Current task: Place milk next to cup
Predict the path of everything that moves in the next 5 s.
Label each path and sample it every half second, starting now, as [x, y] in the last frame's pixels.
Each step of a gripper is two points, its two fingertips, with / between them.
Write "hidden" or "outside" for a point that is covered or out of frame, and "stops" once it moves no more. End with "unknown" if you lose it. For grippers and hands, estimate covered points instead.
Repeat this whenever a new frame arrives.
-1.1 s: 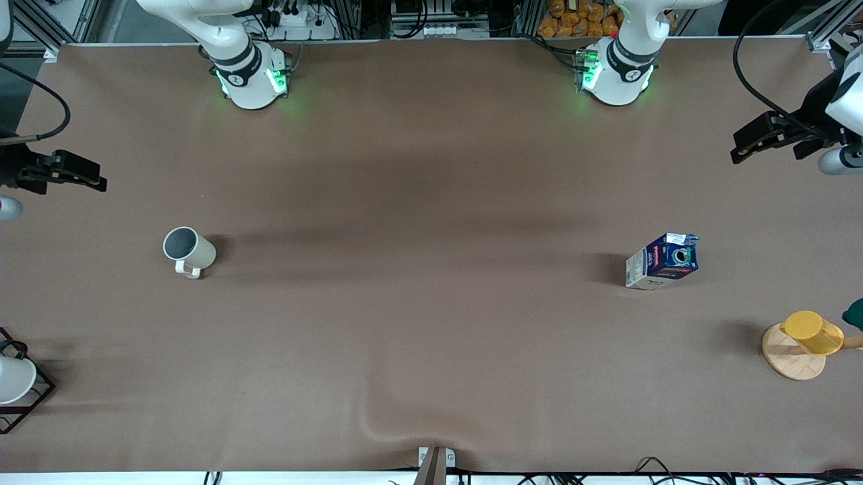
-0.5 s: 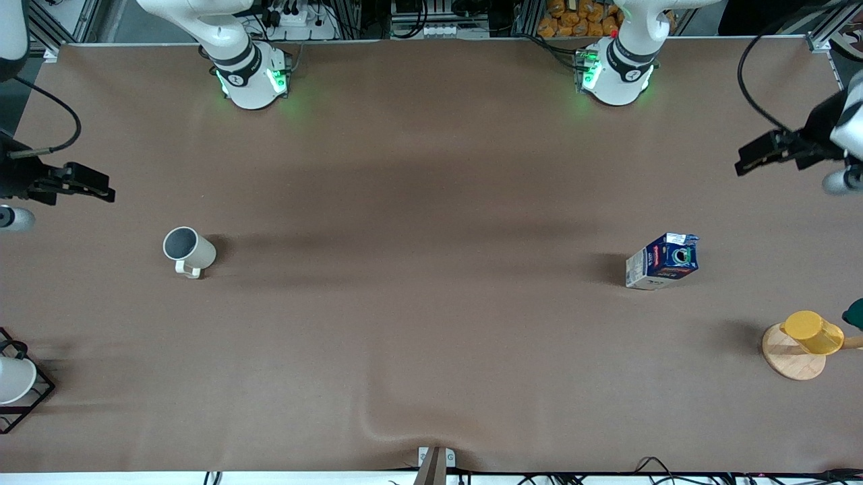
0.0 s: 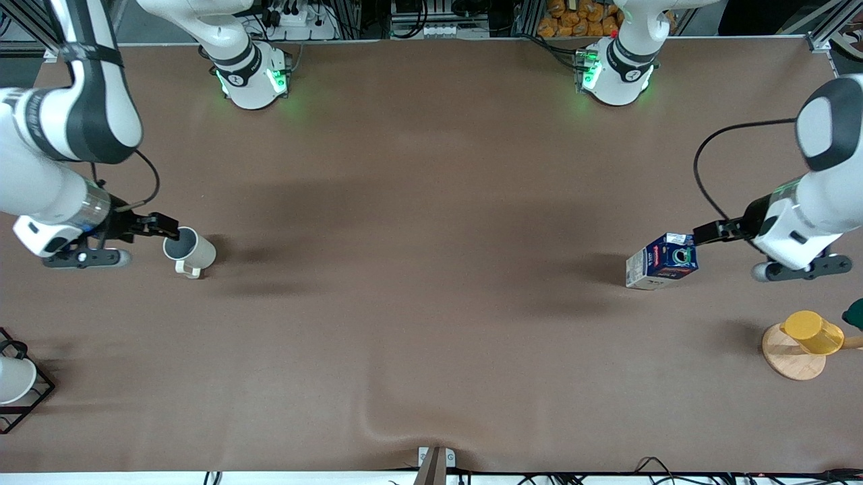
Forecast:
white mug: [190, 251] [190, 251] [190, 251] [190, 251] [185, 257] [182, 260] [257, 240] [370, 217] [418, 224] [411, 236] [411, 236]
blue and white milk carton: [662, 261] [662, 261] [662, 261] [662, 261] [663, 263] [663, 263] [663, 263] [662, 263] [659, 263] [646, 259] [611, 251]
robot's left gripper: [697, 240]/[743, 234] [673, 253]/[715, 247] [663, 259]/[703, 254] [660, 259]/[698, 255] [661, 256]/[691, 253] [665, 259]/[696, 256] [664, 256]/[692, 254] [667, 257]/[688, 255] [667, 255]/[688, 254] [652, 252]/[675, 251] [617, 244]/[641, 242]
robot's right gripper: [137, 240]/[179, 237] [172, 244]/[207, 242] [192, 247]/[220, 246] [204, 251]/[214, 251] [201, 257]/[203, 257] [199, 255]/[201, 255] [263, 239]/[265, 238] [393, 203]/[395, 203] [425, 229]/[426, 229] [420, 232]/[428, 232] [386, 235]/[423, 238]

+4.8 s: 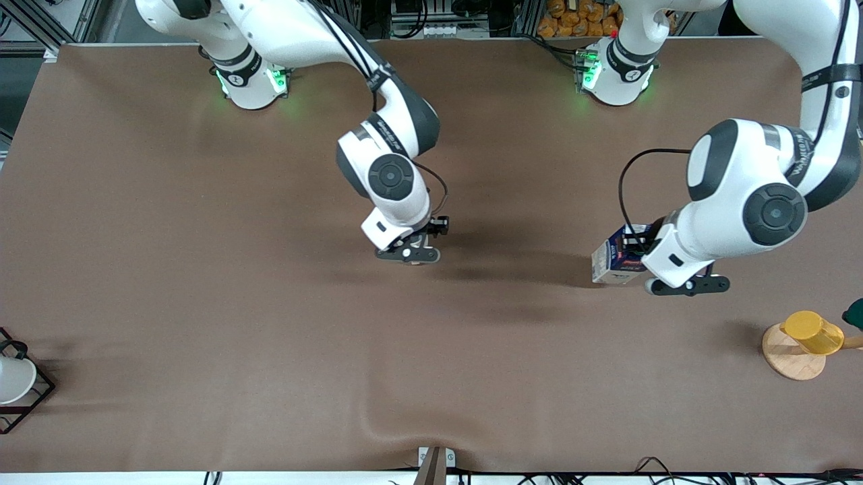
blue and white milk carton: [624, 255] [582, 241] [519, 211] [470, 182] [441, 184] [431, 188] [421, 191] stops
robot's left gripper: [626, 246]/[649, 245] [578, 231]/[602, 228] [509, 196]/[532, 195] [460, 165]/[482, 166] [429, 170]/[450, 170] [415, 171]/[436, 171] [412, 176]/[433, 176] [401, 181]/[435, 181] [421, 181]/[465, 177] [580, 221]/[628, 205] [673, 221]/[721, 201]
robot's right gripper: [409, 232]/[436, 233] [289, 244]/[333, 247] [178, 222]/[229, 220] [92, 190]/[148, 188] [23, 163]/[81, 167] [2, 133]/[57, 137] outside/[54, 147] outside/[49, 157] outside/[55, 164] [1, 169]/[61, 167] [11, 175]/[70, 172]

